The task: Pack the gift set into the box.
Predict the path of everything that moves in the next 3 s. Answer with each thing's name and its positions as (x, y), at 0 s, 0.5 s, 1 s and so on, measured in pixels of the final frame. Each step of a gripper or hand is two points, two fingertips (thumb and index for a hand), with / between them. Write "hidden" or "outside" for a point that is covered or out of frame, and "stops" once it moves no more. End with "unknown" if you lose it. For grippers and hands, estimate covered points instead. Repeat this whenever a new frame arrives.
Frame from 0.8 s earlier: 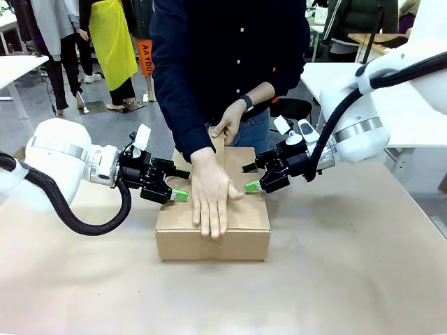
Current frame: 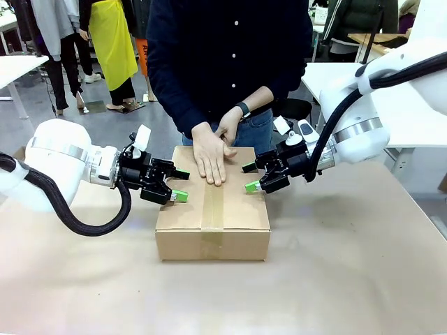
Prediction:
hand on the left: (236, 152)/(223, 181) (226, 129)/(222, 156) (223, 125)/(221, 148) (215, 138)/(211, 151) (214, 128)/(211, 140) outside outside
hand on the right: (215, 135)/(225, 146) (215, 136)/(225, 147) (215, 136)/(228, 147) (236, 147)/(245, 157) (246, 153)/(253, 163) (250, 155)/(257, 164) (254, 156)/(260, 164)
robot's left gripper: (188, 198)/(190, 177) (188, 198)/(190, 177) (188, 198)/(190, 176) (188, 198)/(190, 176) (185, 194)/(187, 172) (58, 157)/(74, 131) (31, 160)/(49, 134)
robot's right gripper: (244, 171)/(246, 188) (244, 171)/(246, 188) (244, 171)/(246, 187) (244, 171)/(246, 187) (245, 167)/(248, 184) (334, 110)/(332, 129) (356, 113)/(352, 132)

